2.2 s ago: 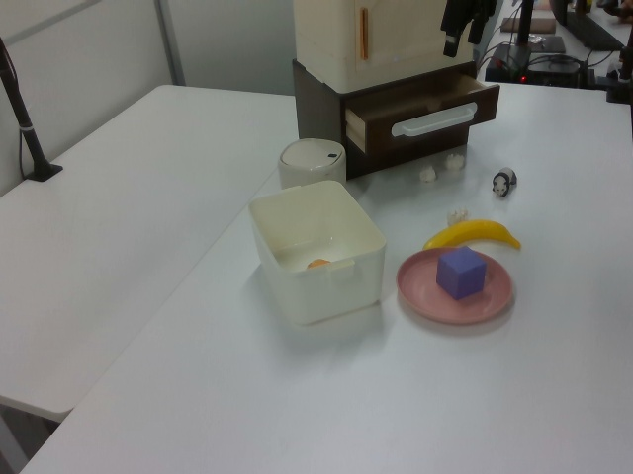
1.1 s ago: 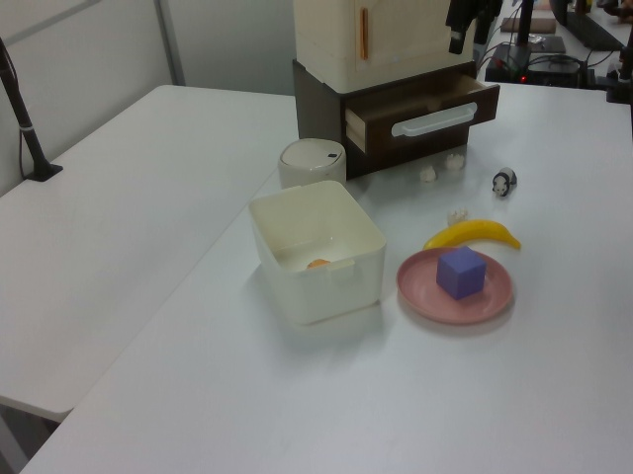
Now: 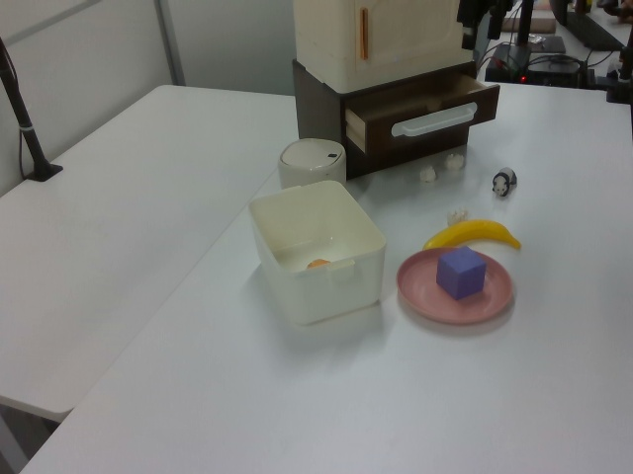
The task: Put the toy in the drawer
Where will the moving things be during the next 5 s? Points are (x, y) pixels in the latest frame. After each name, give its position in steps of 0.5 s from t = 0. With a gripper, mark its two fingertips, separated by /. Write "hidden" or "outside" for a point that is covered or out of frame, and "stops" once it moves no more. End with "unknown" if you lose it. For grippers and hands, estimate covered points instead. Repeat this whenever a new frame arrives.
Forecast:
gripper: (493, 40)/(469, 50) (515, 36)/(499, 49) (524, 54)/(543, 63) (522, 78)/(558, 83) (501, 126)/(536, 137) (499, 152)/(533, 164) (498, 171)/(523, 185) (501, 171)/(510, 178) (505, 174)/(505, 174) (508, 157)/(525, 173) (523, 155)/(539, 177)

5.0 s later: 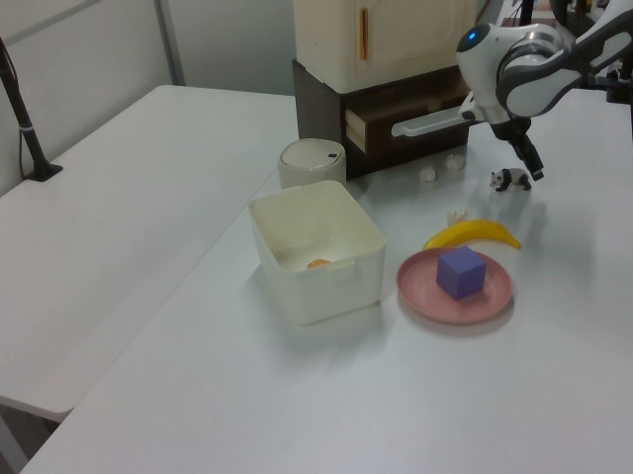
black and white toy panda: (510, 179) (510, 179) (510, 180) (501, 174) (480, 152) (445, 106) (419, 76) (423, 98) stops
gripper: (523, 156)/(539, 178) (510, 162)/(523, 184) (511, 172)/(515, 180) (504, 174)/(508, 182) (483, 145)/(485, 152) (444, 93)/(439, 97) (430, 72)/(422, 74) (441, 67)/(421, 72) (445, 60)/(421, 64) (477, 39)/(448, 43) (493, 32)/(461, 42)

